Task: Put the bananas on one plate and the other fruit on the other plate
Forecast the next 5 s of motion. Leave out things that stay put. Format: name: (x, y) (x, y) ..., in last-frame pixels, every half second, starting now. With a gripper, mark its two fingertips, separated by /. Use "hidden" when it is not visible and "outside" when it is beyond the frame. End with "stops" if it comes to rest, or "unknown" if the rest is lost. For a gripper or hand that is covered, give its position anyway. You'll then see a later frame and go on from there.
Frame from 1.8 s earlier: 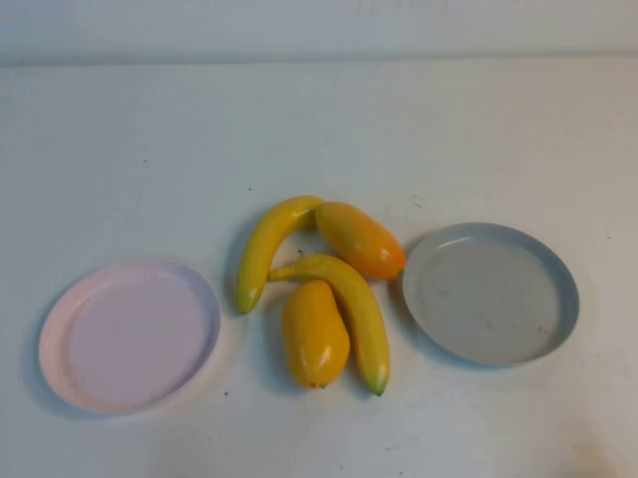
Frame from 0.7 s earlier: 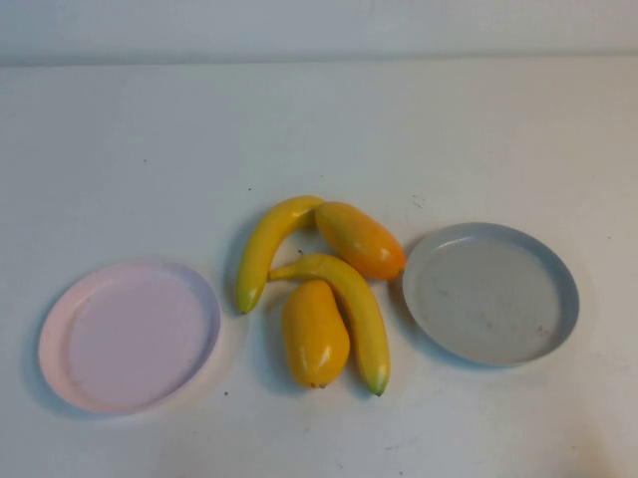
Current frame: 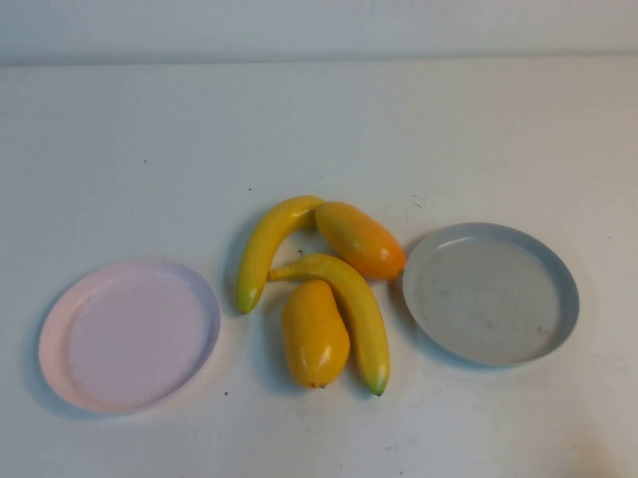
yellow mango: (315, 334) (315, 334) (315, 334) (315, 334) (315, 334) (315, 334) (315, 334) (311, 345) (289, 313) (179, 308) (106, 318)
robot's left gripper: outside outside (17, 404)/(17, 404) (206, 320)/(207, 320) (324, 299)/(324, 299) (292, 303)/(359, 320) (281, 318)/(346, 333) (291, 335)/(353, 351) (289, 328)/(340, 344) (126, 282)/(182, 294) (79, 297)/(135, 310)

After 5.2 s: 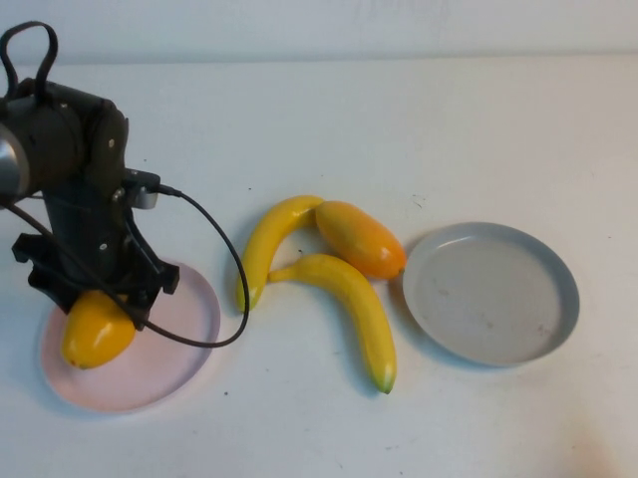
orange-yellow mango: (360, 240) (360, 240) (360, 240) (360, 240) (365, 240) (371, 241) (372, 243) (367, 250) (341, 223) (283, 205) (151, 310)
yellow banana: (355, 304) (355, 304) (355, 304) (355, 304) (355, 304) (355, 304) (352, 306) (343, 311) stops
robot's left gripper: (82, 307)/(137, 320) (81, 307)/(147, 324) (160, 237)/(226, 256) (342, 205)/(406, 206) (347, 219)/(408, 214) (356, 225)/(418, 216) (344, 221)/(405, 215) (345, 248)/(402, 246) (355, 213)/(398, 221) (272, 190)/(319, 205) (141, 282)/(192, 294)

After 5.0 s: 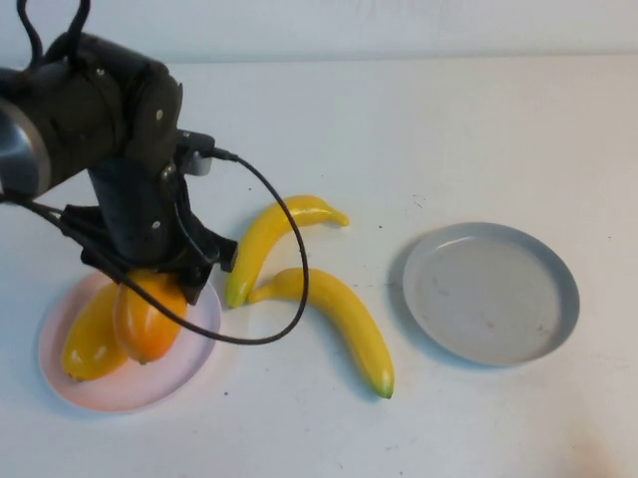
yellow mango: (108, 328) (98, 330) (90, 331) (93, 330) stops
orange-yellow mango: (151, 310) (149, 339) (155, 348) stops
robot's left gripper: (141, 282)/(192, 294) (138, 313)/(189, 326) (140, 283)/(203, 301) (120, 296)/(121, 297) (32, 359)/(32, 359) (50, 311)/(50, 311) outside outside outside stops

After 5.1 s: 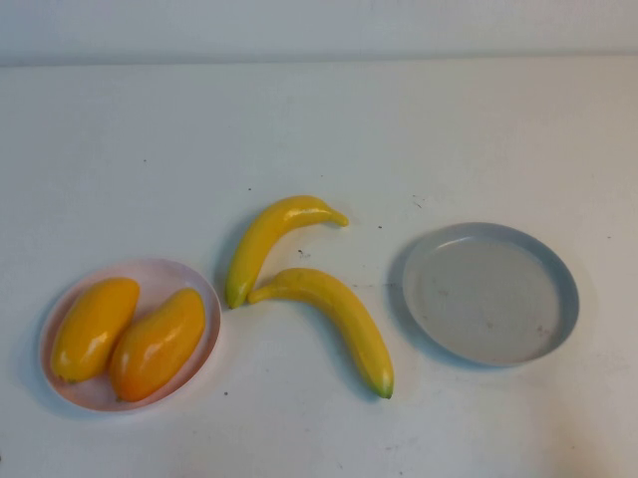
yellow banana: (340, 314) (340, 314) (340, 314) (340, 314) (340, 314) (340, 314) (340, 314) (342, 317) (379, 267) (534, 273) (525, 282)
robot's right gripper: outside outside outside outside (526, 322)/(526, 322) (359, 328)/(395, 299) (334, 322)/(371, 293) (341, 324)/(363, 307) (354, 290)/(379, 276) (532, 279)/(563, 276) (522, 287)/(560, 284)

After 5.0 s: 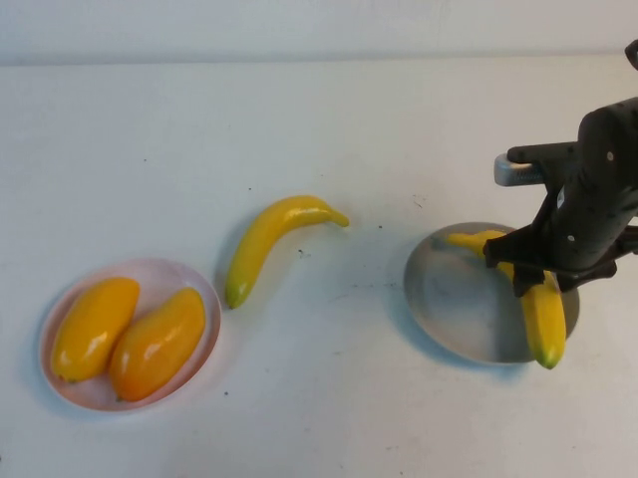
yellow banana: (268, 235) (268, 235) (268, 235) (269, 238) (269, 241) (361, 244) (454, 247) (472, 279) (452, 295) (455, 298) (458, 296)
robot's right gripper: (522, 287)/(560, 284) (430, 226)/(468, 216) (261, 223)/(305, 225) (232, 237)/(282, 242) (243, 258)/(275, 258) (266, 218)/(297, 212) (427, 266)/(462, 263) (450, 295)/(483, 294) (461, 321)/(508, 317) (472, 309)/(478, 308) (632, 320)/(632, 320)

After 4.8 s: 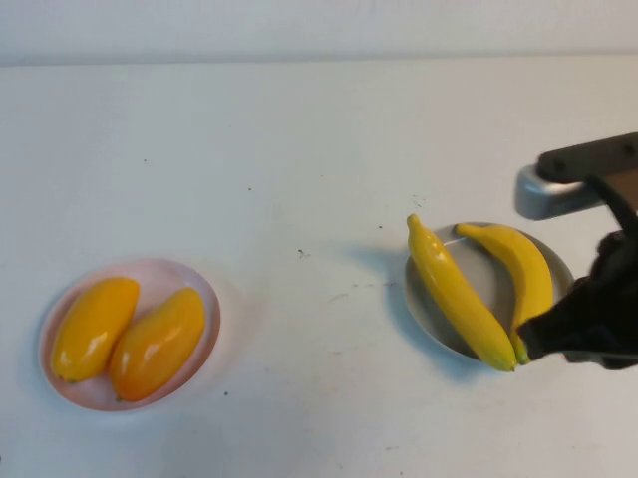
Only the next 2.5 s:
robot's right gripper: (567, 341)/(568, 341) outside outside outside outside outside

